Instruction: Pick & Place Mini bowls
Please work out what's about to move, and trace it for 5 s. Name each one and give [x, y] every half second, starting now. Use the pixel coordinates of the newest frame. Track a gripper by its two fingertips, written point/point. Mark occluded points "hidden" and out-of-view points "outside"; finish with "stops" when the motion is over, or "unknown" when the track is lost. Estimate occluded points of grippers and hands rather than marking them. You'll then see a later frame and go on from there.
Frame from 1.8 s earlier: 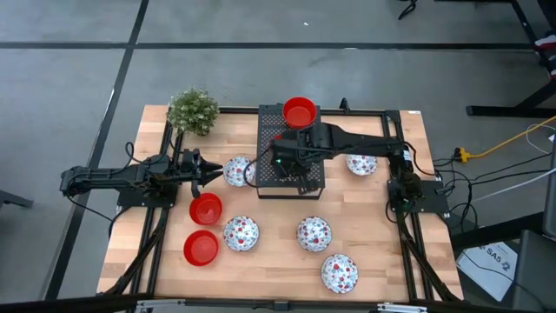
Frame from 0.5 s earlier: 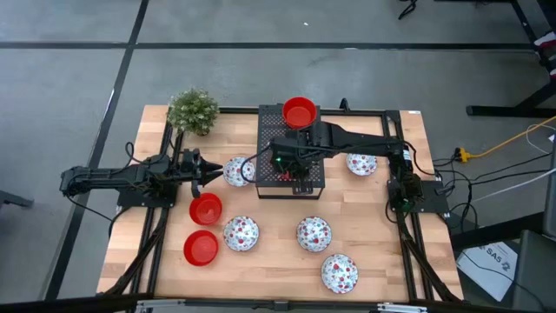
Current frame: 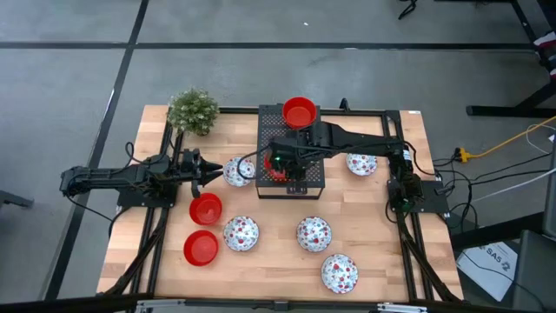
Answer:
red mini bowl: [206, 209] [206, 209] [206, 209] [206, 209] [206, 209] [206, 209] [206, 209] [206, 209] [206, 207] [216, 190] [232, 167]
robot's left gripper: [223, 168]/[224, 173] [223, 168]/[224, 173] [223, 168]/[222, 170] [218, 184]/[217, 189] [217, 198]/[216, 204] [212, 222]/[213, 228] [216, 220]/[217, 225] [217, 217]/[219, 222] [217, 219]/[217, 220] [223, 207]/[223, 207] [237, 176]/[237, 176]
robot's right gripper: [289, 172]/[289, 165] [270, 172]/[273, 165] [258, 181]/[263, 176] [261, 192]/[265, 187] [290, 200]/[294, 194] [299, 221]/[300, 213] [301, 227]/[302, 219] [303, 232]/[304, 224] stops

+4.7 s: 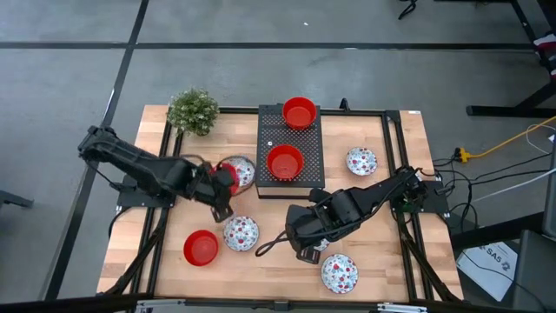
red mini bowl: [222, 179] [238, 160] [254, 140] [270, 142] [280, 153] [284, 158] [285, 162] [286, 159] stops
robot's left gripper: [229, 193]/[229, 193] [240, 165]/[240, 166] [248, 153]/[248, 154] [266, 163]/[266, 163] [272, 172]/[272, 172] [276, 171]/[276, 171] stops
robot's right gripper: [303, 233]/[305, 225] [302, 233]/[305, 225] [291, 232]/[295, 225] [286, 226]/[290, 219] [281, 225]/[285, 218] stops

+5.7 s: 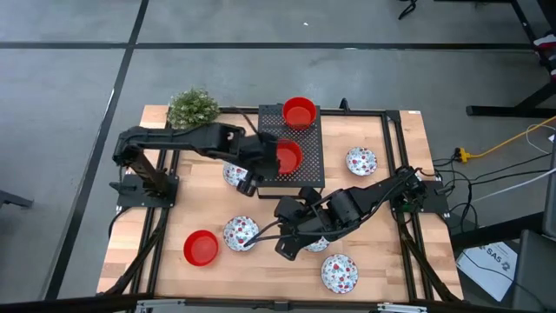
red mini bowl: [201, 248] [201, 248] [201, 248] [201, 248] [201, 248] [201, 248] [201, 246] [203, 245] [204, 238] [207, 223] [218, 201]
robot's left gripper: [275, 168]/[272, 174] [249, 176]/[247, 181] [226, 199]/[225, 205] [211, 227]/[211, 232] [208, 256]/[208, 260] [202, 265]/[202, 268] [203, 263]/[203, 266] [205, 263]/[205, 264] [210, 257]/[210, 257] [211, 240]/[211, 240] [220, 218]/[220, 218]
robot's right gripper: [280, 225]/[283, 218] [280, 227]/[284, 220] [284, 239]/[287, 231] stops

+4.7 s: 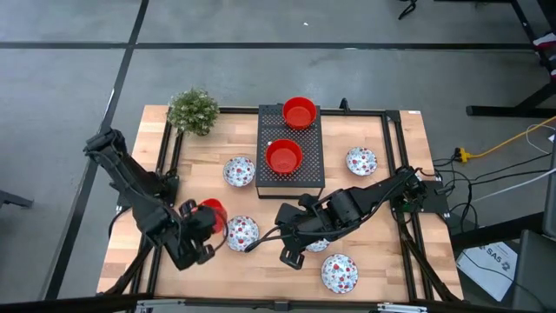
red mini bowl: [210, 217] [224, 191] [233, 165] [241, 140] [259, 135] [273, 143] [280, 148] stops
robot's left gripper: [215, 231]/[215, 231] [227, 209]/[227, 209] [236, 178]/[236, 178] [241, 155]/[241, 155] [254, 152]/[254, 152] [264, 158]/[264, 158] [273, 162]/[273, 162] [274, 165]/[274, 165] [270, 163]/[270, 163] [273, 161]/[270, 165] [272, 158]/[269, 164]
robot's right gripper: [284, 239]/[287, 231] [284, 238]/[286, 230] [279, 224]/[282, 217] [275, 215]/[280, 209] [275, 215]/[280, 209] [276, 223]/[280, 217] stops

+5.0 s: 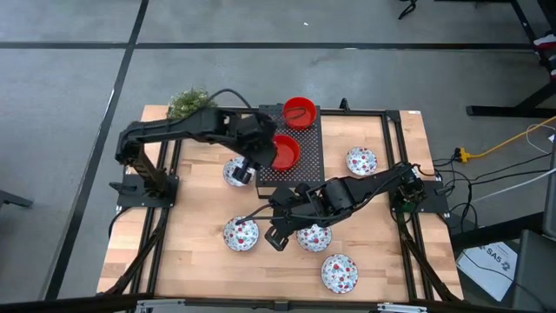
red mini bowl: [281, 154] [281, 154] [281, 154] [281, 154] [281, 154] [281, 154] [281, 154] [281, 154] hidden hidden [292, 128]
red mini bowl: [281, 152] [281, 152] [281, 152] [281, 152] [281, 152] [281, 152] [281, 152] [281, 153] [281, 154] [284, 149] [294, 126]
robot's left gripper: [272, 158]/[269, 164] [249, 166]/[247, 171] [242, 186]/[240, 192] [242, 202]/[242, 208] [232, 226]/[234, 231] stops
robot's right gripper: [272, 222]/[276, 215] [272, 222]/[276, 215] [279, 232]/[282, 225] [298, 219]/[300, 211] [298, 199]/[297, 190] [293, 187]/[292, 179] [292, 179]/[291, 162] [284, 177]/[282, 161] [282, 172]/[281, 168] [286, 171]/[286, 170] [293, 151]/[293, 149]

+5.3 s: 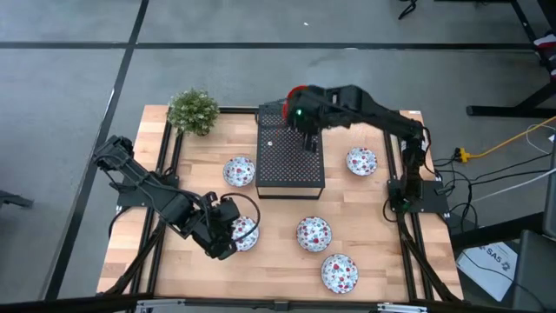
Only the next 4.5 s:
robot's left gripper: [234, 225]/[235, 228] [239, 215]/[240, 218] [239, 213]/[241, 216] [239, 213]/[241, 216] [240, 213]/[241, 216] [237, 228]/[238, 232] [235, 240]/[235, 244] [241, 254]/[239, 260] [242, 250]/[239, 261] [245, 243]/[243, 252]
robot's right gripper: [300, 124]/[300, 122] [300, 118]/[301, 117] [297, 122]/[297, 120] [296, 125]/[298, 117] [294, 128]/[298, 117] [296, 151]/[299, 139] [306, 210]/[305, 197] [320, 244]/[320, 229] [322, 257]/[324, 242] [318, 260]/[321, 246]

